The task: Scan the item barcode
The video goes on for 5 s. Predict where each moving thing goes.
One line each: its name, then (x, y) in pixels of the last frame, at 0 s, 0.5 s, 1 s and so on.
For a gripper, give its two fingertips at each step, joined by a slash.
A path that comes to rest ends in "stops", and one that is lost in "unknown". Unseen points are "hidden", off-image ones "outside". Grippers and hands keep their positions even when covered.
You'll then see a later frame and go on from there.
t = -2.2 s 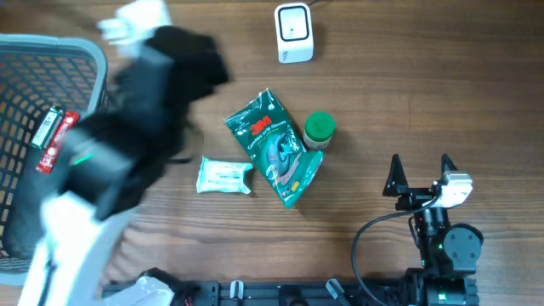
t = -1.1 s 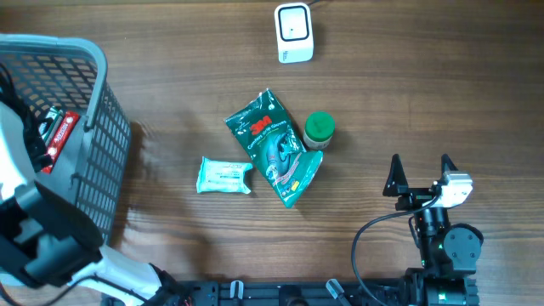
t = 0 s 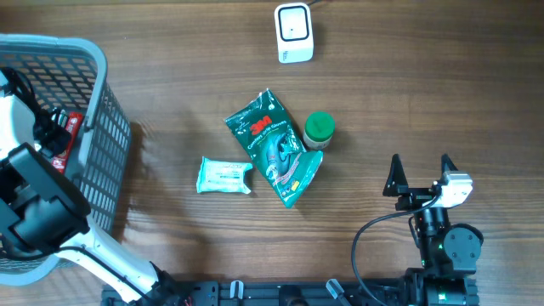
green and white gum pack: (54, 130) (63, 136) (63, 136) (63, 136) (69, 136) (133, 141) (227, 147) (321, 154) (349, 162) (344, 171) (343, 172)
red Nescafe stick sachet: (66, 143) (82, 144) stops
robot's left gripper: (66, 149)/(55, 140) (84, 167)/(61, 149) (68, 151)/(34, 127) (83, 152)/(58, 134) (75, 144)/(75, 143) (36, 116)/(36, 116) (131, 65)/(131, 64) (336, 124)/(337, 123) (346, 166)/(357, 166) (284, 102)/(333, 97) (16, 127)/(18, 66)

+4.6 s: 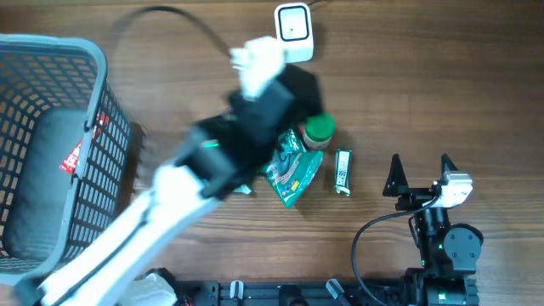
red Nescafe stick sachet: (84, 144) (84, 144) (85, 143) (91, 141) (78, 138) (81, 139) (92, 139) (88, 132) (84, 124) (81, 116) (274, 158)
robot's left gripper: (253, 87)/(305, 75) (12, 144)/(5, 84) (74, 155)/(69, 121) (94, 158)/(94, 148) (71, 148)/(71, 148) (9, 152)/outside (80, 148)/(77, 126) (99, 155)/(97, 134) (93, 150)/(93, 150) (59, 110)/(59, 110) (301, 147)/(301, 147)

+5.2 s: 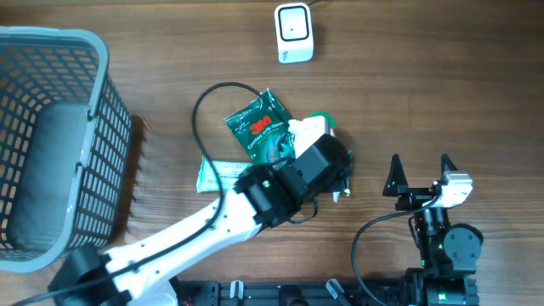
red Nescafe stick sachet: (334, 174) (330, 188) stops
green 3M gloves packet: (274, 147) (274, 146) (254, 111) stops
robot's left gripper: (339, 164)/(339, 164) (328, 178)/(342, 178) (230, 69)/(277, 57) (7, 28)/outside outside outside outside outside outside/(67, 219) (44, 203)/(105, 189) (70, 188)/(127, 177)
robot's right gripper: (396, 155)/(441, 155) (396, 155)/(441, 155) (396, 155)/(441, 155) (396, 155)/(441, 155) (396, 155)/(441, 155) (383, 158)/(417, 155) (371, 160)/(389, 159) (355, 98)/(400, 111) (303, 119)/(343, 120) (300, 135)/(338, 133) (308, 145)/(333, 144)

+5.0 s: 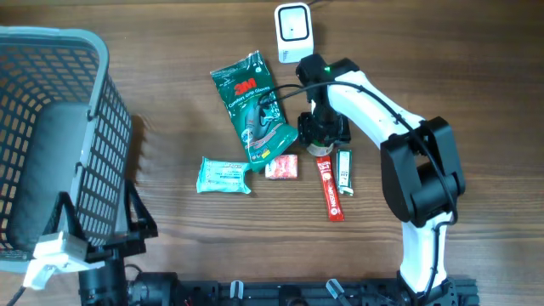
small jar with green lid: (320, 138) (314, 85) hidden hidden hidden (498, 59) (542, 131) (537, 137) hidden hidden (537, 137)
robot's left gripper: (70, 188)/(127, 177) (126, 158)/(175, 159) (131, 158)/(180, 160) (142, 168)/(188, 169) (168, 165)/(213, 182) (173, 172)/(215, 187) (180, 175)/(221, 191) stops
robot's right gripper: (308, 145)/(333, 144) (294, 86)/(321, 85) (281, 3)/(308, 6) (281, 17)/(306, 18) (289, 10)/(316, 9) (497, 39)/(525, 55) (540, 121)/outside outside (398, 103)/(443, 121) (341, 170)/(378, 184) (336, 180)/(365, 186)

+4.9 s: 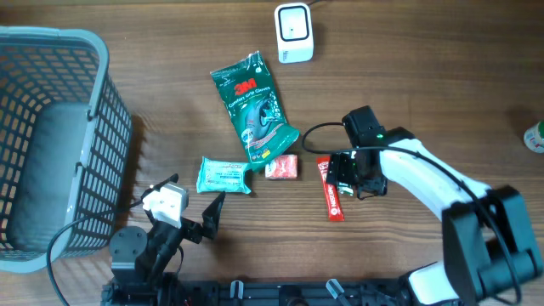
green and white gum pack: (344, 172) (347, 173) (349, 172) (347, 158) (322, 151) (292, 149) (290, 151) (289, 151) (287, 151) (279, 132) (270, 109)
robot's right gripper: (333, 180)/(366, 187) (338, 172)/(361, 177) (342, 178)/(359, 180) (345, 174)/(351, 175) (297, 135)/(304, 134) (284, 135)/(313, 128) (273, 148)/(307, 133) (284, 147)/(305, 139) (278, 151)/(287, 148) (279, 128)/(283, 127) (276, 102)/(277, 99)

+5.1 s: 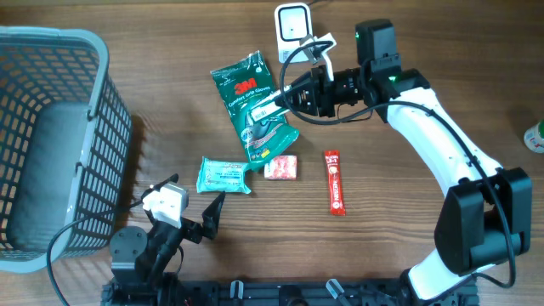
green and white gum pack: (269, 107) hidden (318, 14) (317, 18) (475, 73) (516, 108) (517, 114) stops
red Nescafe stick sachet: (335, 183) (335, 183) (335, 183) (335, 183) (335, 183) (335, 183) (335, 183) (335, 183) (335, 183) (316, 173) (301, 165)
robot's right gripper: (276, 100)/(276, 98) (315, 55)/(318, 53) (306, 23)/(308, 21) (300, 31)/(302, 28) (483, 60)/(487, 58) (489, 94)/(534, 97) (333, 99)/(368, 109) (321, 143)/(368, 139) (318, 184)/(348, 185) (315, 180)/(316, 180) (297, 162)/(297, 163)

